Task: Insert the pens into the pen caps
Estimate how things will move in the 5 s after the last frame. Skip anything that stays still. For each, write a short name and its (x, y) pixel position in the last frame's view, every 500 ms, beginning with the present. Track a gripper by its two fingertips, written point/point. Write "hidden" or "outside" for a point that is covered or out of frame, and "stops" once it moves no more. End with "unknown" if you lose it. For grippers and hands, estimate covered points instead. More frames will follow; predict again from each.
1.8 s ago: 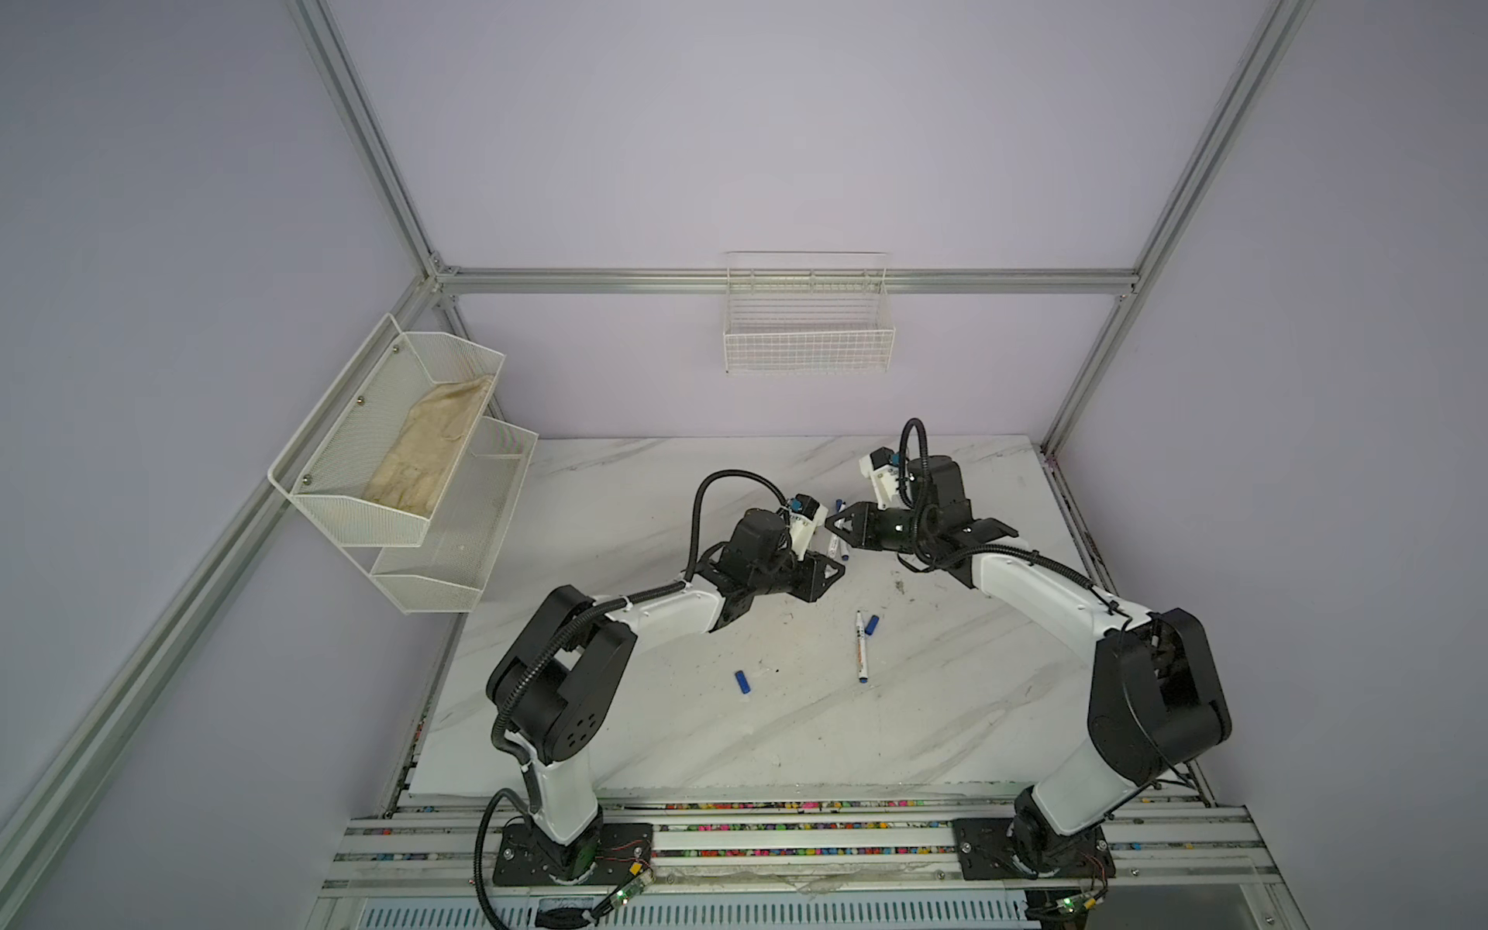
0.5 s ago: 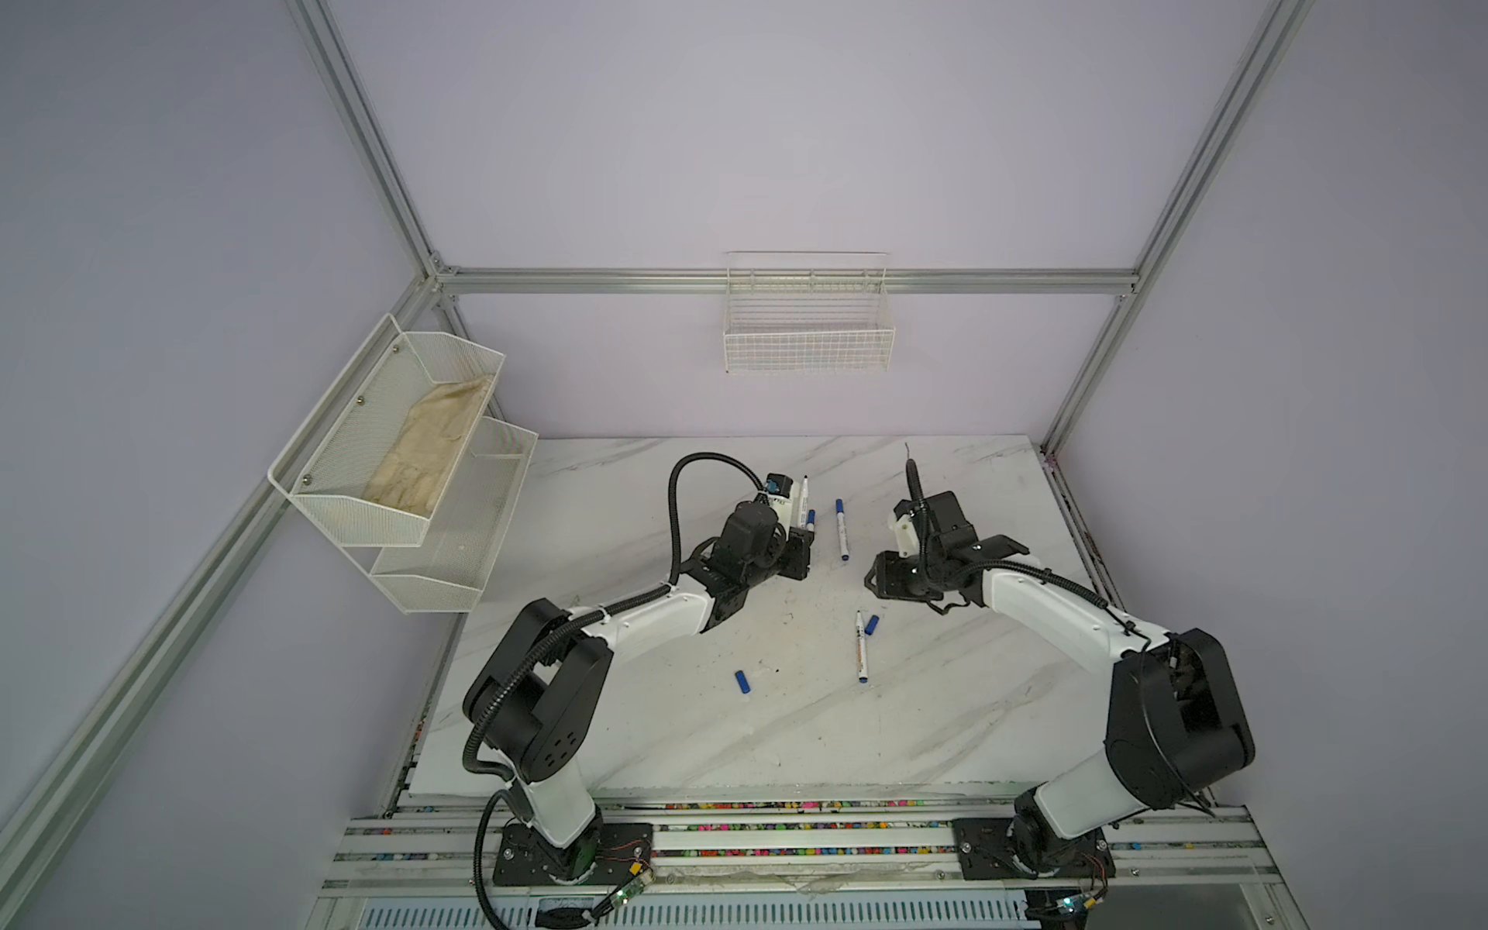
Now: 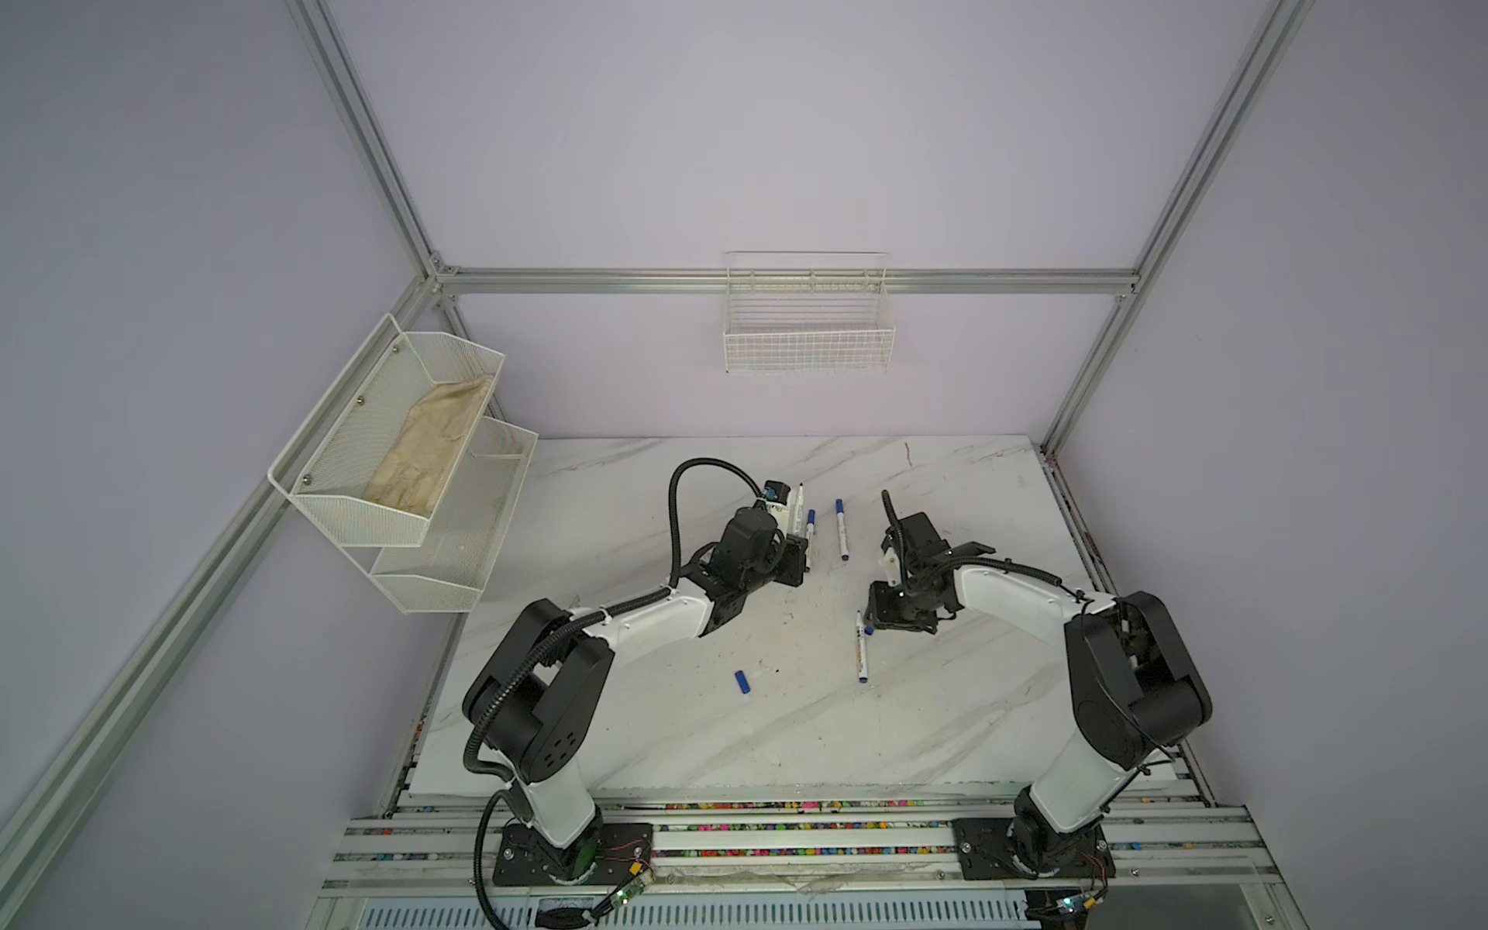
white marker pen: (797, 518) (797, 518) (799, 520) (818, 540) (839, 560) (842, 563) (842, 563) (842, 549) (842, 531) (842, 514) (853, 534)
blue pen cap: (872, 623) hidden hidden hidden (860, 507) (857, 514) (856, 518) (854, 507) (853, 493) (851, 479) (867, 502)
robot's left gripper: (801, 542)/(806, 543) (801, 542)/(806, 543) (801, 542)/(806, 544) (815, 554)/(820, 556) (841, 585)/(845, 588) (841, 585)/(846, 588) (841, 585)/(846, 588) (842, 583)/(846, 586) (850, 567)/(854, 569) (852, 539)/(856, 542) (861, 553)/(865, 556)
robot's right gripper: (865, 620)/(886, 622) (869, 622)/(890, 623) (875, 626)/(892, 626) (878, 597)/(885, 598) (862, 496)/(868, 496) (854, 508)/(860, 508) (853, 512)/(859, 513) (852, 516)/(858, 517) (853, 509)/(858, 510) (850, 508)/(866, 508) (864, 487)/(883, 487)

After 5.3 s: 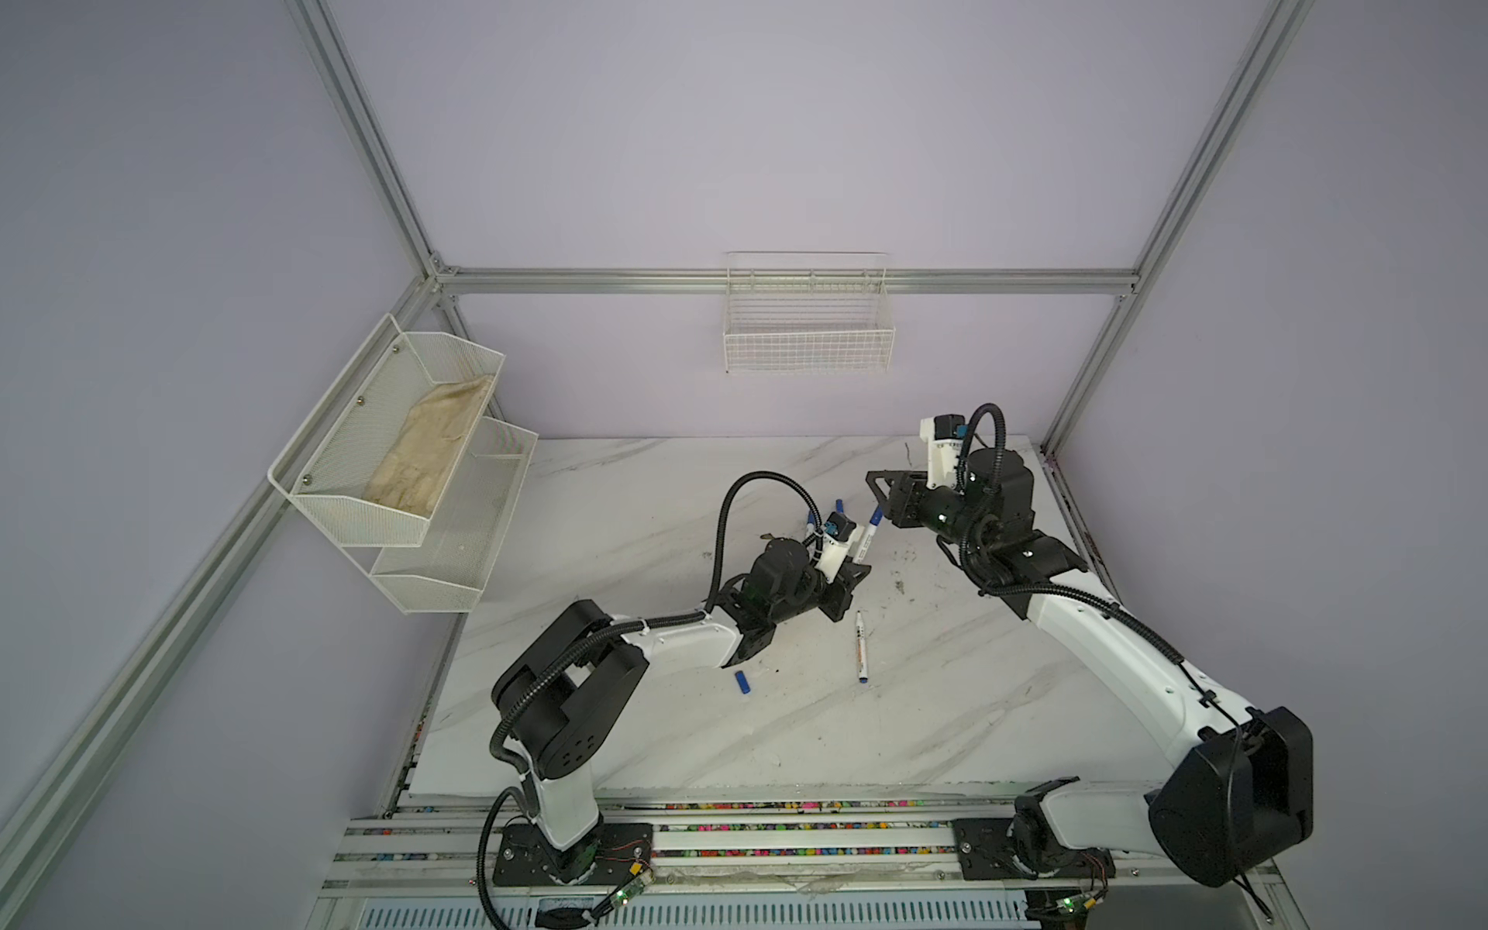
white marker pen: (860, 546) (859, 549) (857, 551) (856, 553) (856, 553) (853, 551) (847, 536) (837, 523) (821, 528) (804, 533) (789, 547)
blue pen cap: (877, 516) (875, 519) (873, 523) (872, 525) (872, 525) (868, 520) (861, 506) (850, 493) (831, 498) (812, 503) hidden
robot's left gripper: (864, 564)/(868, 568) (860, 563)/(864, 566) (860, 563)/(864, 567) (858, 567)/(862, 571) (857, 567)/(862, 571) (857, 567)/(861, 571) (845, 554)/(848, 556) (833, 536)/(836, 538) (818, 536)/(822, 539) (812, 539)/(816, 541) (791, 547)/(795, 549)
robot's right gripper: (868, 476)/(885, 476) (865, 491)/(870, 491) (864, 491)/(872, 491) (860, 496)/(870, 496) (860, 498)/(870, 497) (859, 508)/(864, 508) (837, 498)/(841, 498) (837, 484)/(842, 484) (819, 497)/(824, 495) (801, 507)/(807, 505) (782, 517)/(789, 514)

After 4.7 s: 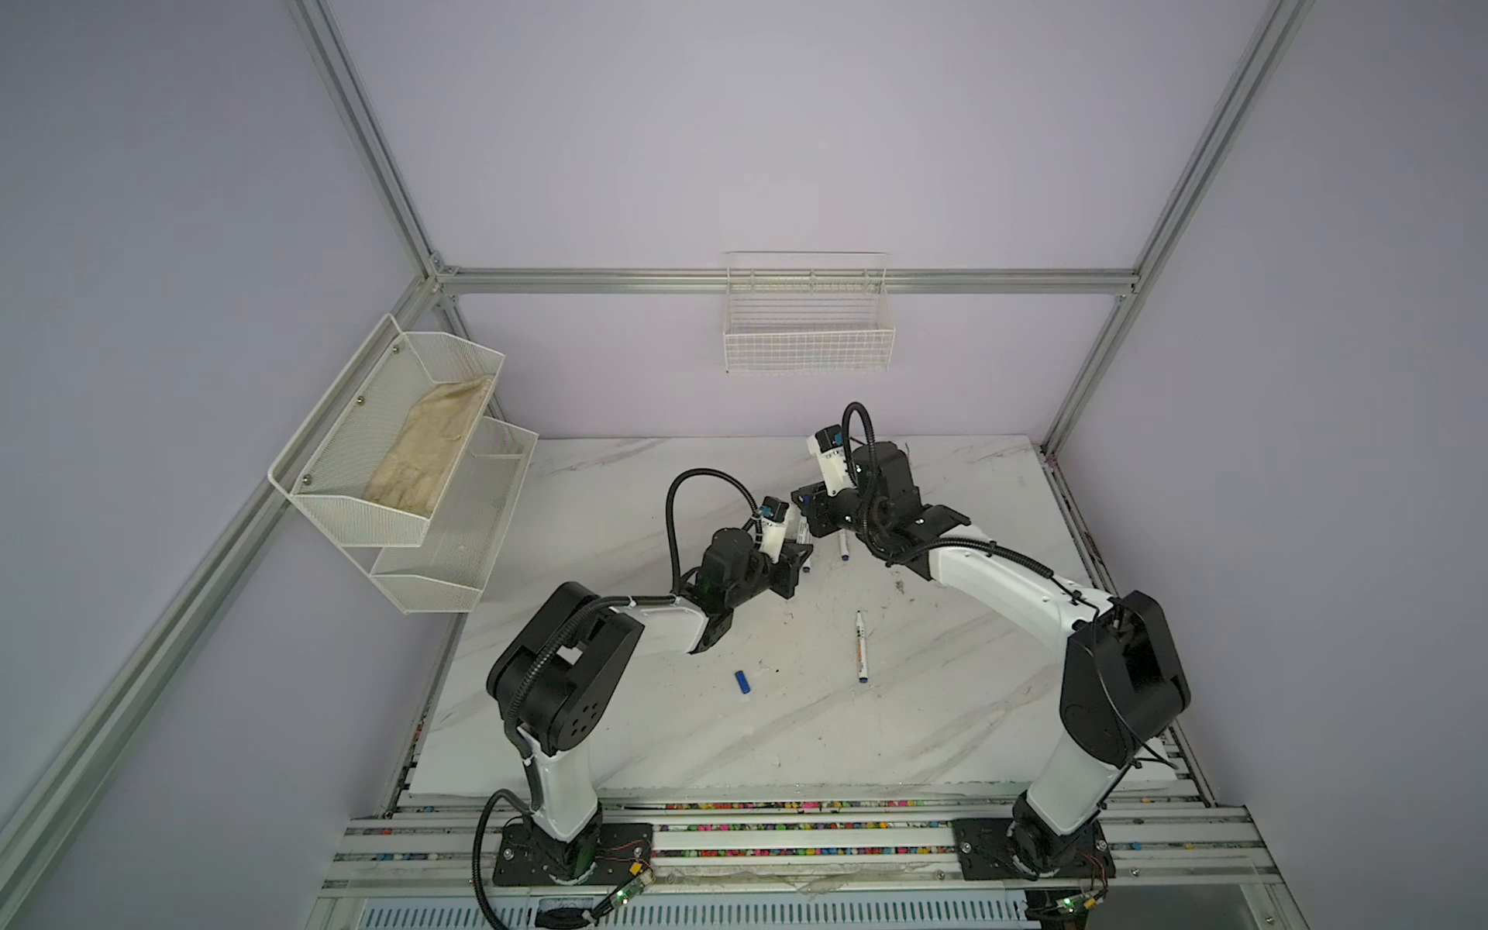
white marker pen: (797, 535) (784, 556) (774, 556) (789, 543) (799, 540) (802, 544) (801, 534) (794, 527) (775, 525) (781, 534) (786, 543)
blue pen cap: (804, 505) hidden hidden hidden (812, 510) (811, 516) (805, 505) (794, 497) (774, 499) (782, 508) (791, 520)
robot's left gripper: (802, 539)/(806, 541) (786, 559)/(790, 561) (777, 565)/(781, 565) (789, 564)/(793, 565) (790, 546)/(793, 548) (801, 559)/(805, 560) (815, 558)/(820, 560) (803, 541)/(808, 542) (779, 539)/(784, 539) (784, 555)/(788, 554) (782, 556)/(790, 556)
robot's right gripper: (794, 506)/(800, 504) (776, 531)/(782, 529) (767, 532)/(773, 529) (793, 529)/(798, 528) (800, 507)/(805, 506) (806, 518)/(812, 517) (817, 510)/(823, 509) (838, 509)/(865, 509) stops

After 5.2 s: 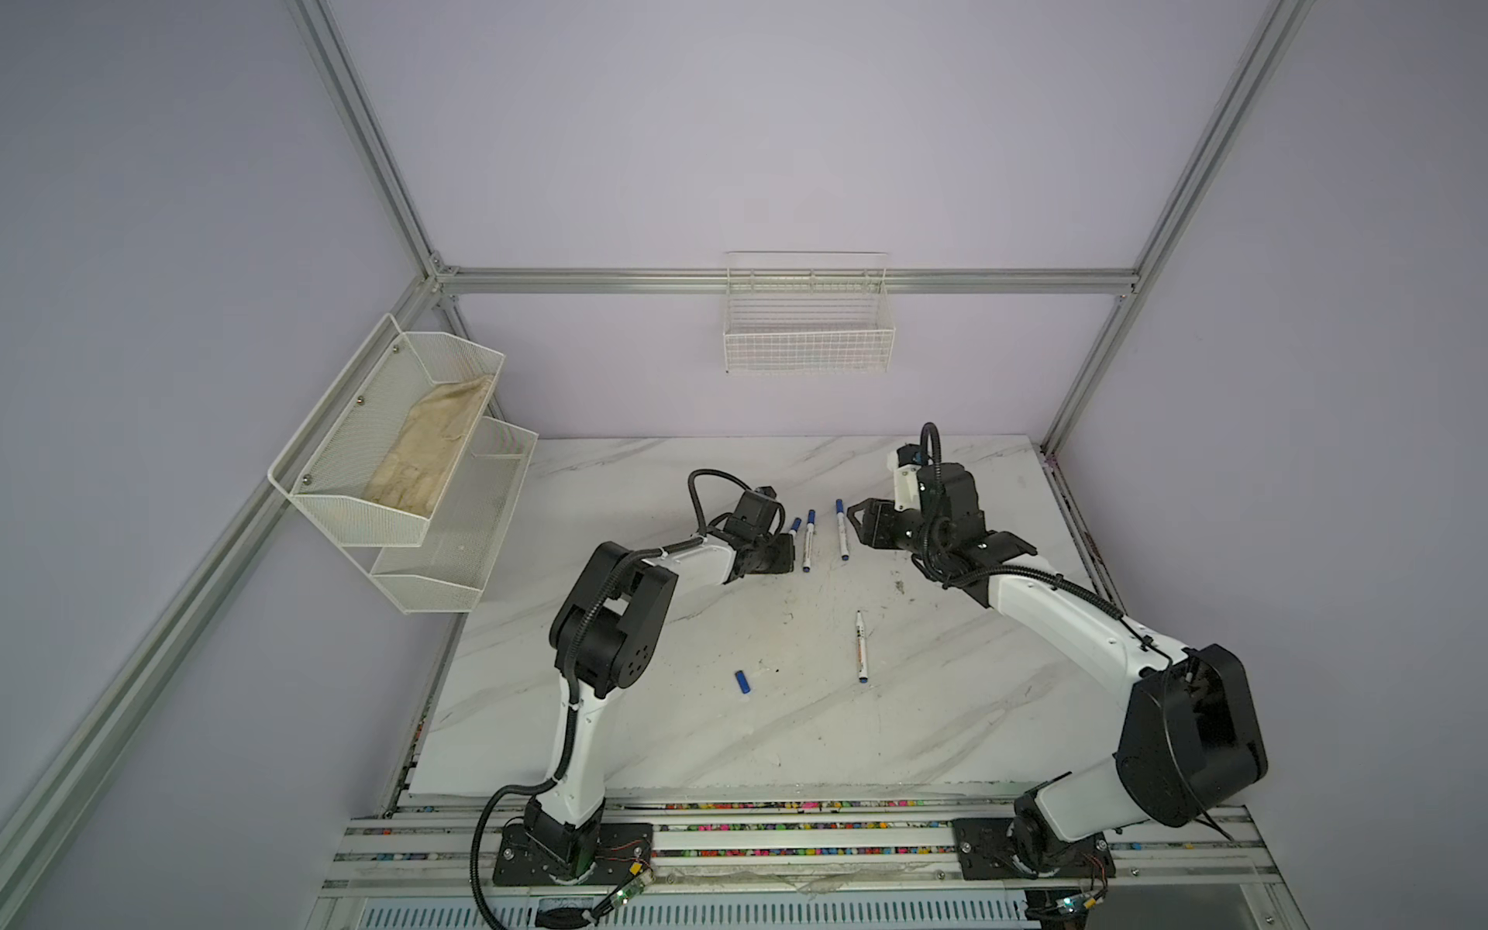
white marker pen: (788, 546) (793, 549) (795, 549) (795, 549) (797, 549) (797, 549) (783, 555) (793, 563) (813, 536) (823, 530) (833, 524)
blue pen cap: (795, 525) (802, 528) (804, 528) (804, 528) hidden (809, 528) hidden (802, 535) (822, 505) (830, 499) (838, 492)
robot's left gripper: (782, 556)/(792, 555) (783, 556)/(799, 556) (784, 556)/(799, 555) (775, 557)/(794, 557) (773, 561)/(798, 561) (774, 562)/(798, 561) (780, 564)/(783, 564) (795, 579)/(799, 580) (816, 548)/(820, 549) (828, 548)/(831, 549) (822, 549)/(837, 553)
robot's right gripper: (848, 511)/(872, 514) (847, 518)/(870, 520) (847, 520)/(870, 522) (847, 520)/(870, 522) (847, 520)/(870, 522) (849, 524)/(869, 526) (850, 527)/(869, 528) (830, 527)/(849, 529) (817, 532)/(836, 534) stops

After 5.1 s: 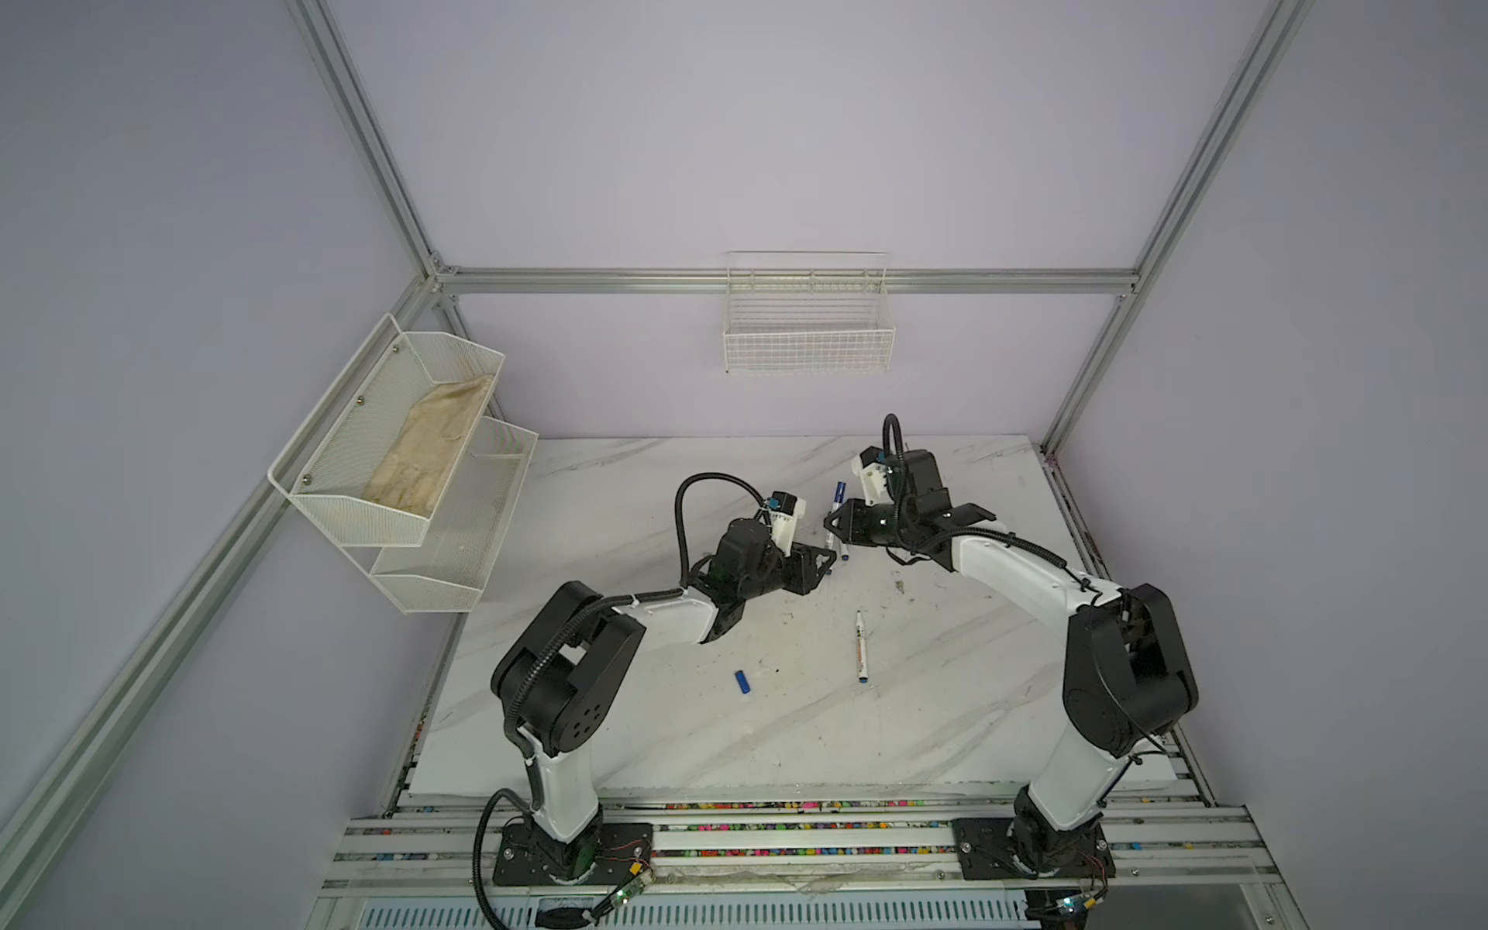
white marker pen: (835, 523) (861, 527) (860, 533) (860, 536) (861, 539) (862, 539) (863, 539) hidden (863, 539) stops
blue pen cap: (839, 491) (861, 499) (858, 505) (858, 510) (858, 514) (858, 514) (858, 514) hidden hidden hidden hidden
white marker pen: (860, 646) (860, 646) (860, 646) (860, 646) (860, 646) (860, 646) (860, 646) (849, 613) (836, 558) (827, 536) (824, 534)
robot's left gripper: (821, 552)/(836, 557) (781, 550)/(800, 552) (760, 562)/(781, 561) (758, 565)/(778, 564) (758, 565)/(778, 565) (758, 565)/(778, 565) (759, 565)/(779, 565) (760, 567)/(780, 566) (780, 558)/(800, 562) (809, 571)/(828, 577) (828, 554)/(839, 558)
robot's right gripper: (827, 522)/(833, 523) (857, 516)/(865, 518) (858, 525)/(866, 527) (854, 531)/(862, 532) (849, 533)/(864, 536) (855, 567)/(873, 568) (851, 635)/(869, 633) (854, 633)/(861, 632) (843, 533)/(848, 533) (823, 532)/(828, 533) (820, 533)/(824, 533)

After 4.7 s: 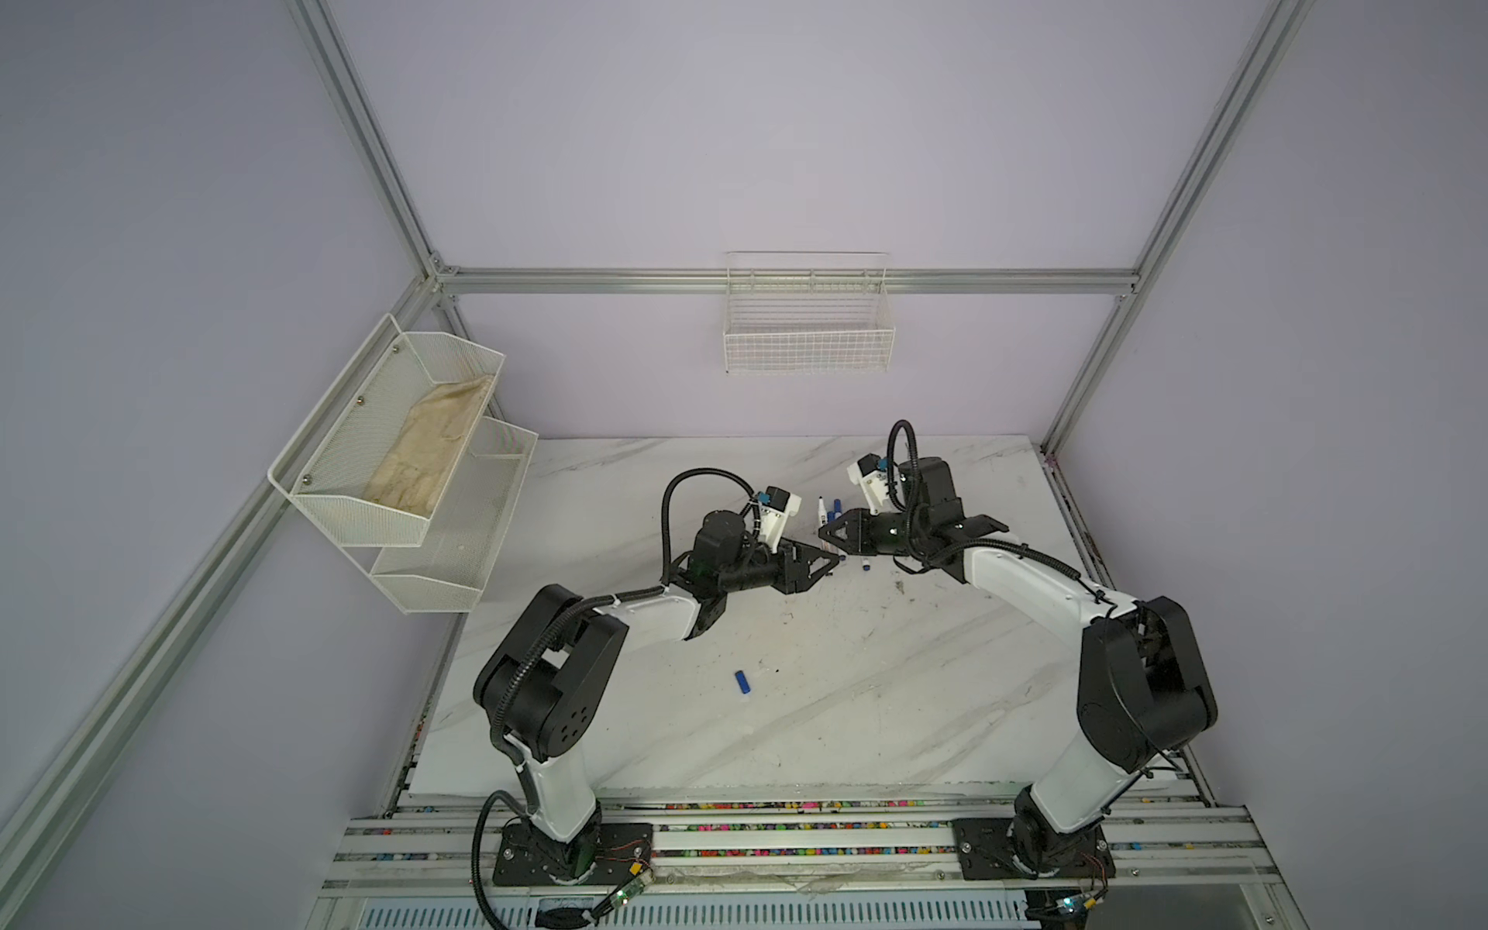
white marker pen: (823, 535) (825, 532) (723, 509) hidden hidden hidden hidden hidden hidden hidden hidden
blue pen cap: (742, 681) (742, 681) (742, 681) (742, 681) hidden hidden hidden hidden (797, 618) (797, 614) hidden
robot's left gripper: (822, 554)/(838, 560) (831, 557)/(834, 558) (737, 528)/(741, 527) (669, 542)/(673, 540) (647, 557)/(651, 555) (651, 556)/(655, 554) (648, 555)/(653, 553) (653, 562)/(657, 560) (658, 570)/(663, 568) stops
robot's right gripper: (821, 532)/(825, 533) (819, 532)/(824, 533) (759, 613)/(773, 603) (741, 673)/(758, 644) (732, 688)/(745, 662) (755, 680)/(758, 673) (807, 615)/(811, 609) (795, 623)/(808, 608) (810, 629)/(826, 617) (816, 597)/(834, 590) (775, 599)/(791, 591)

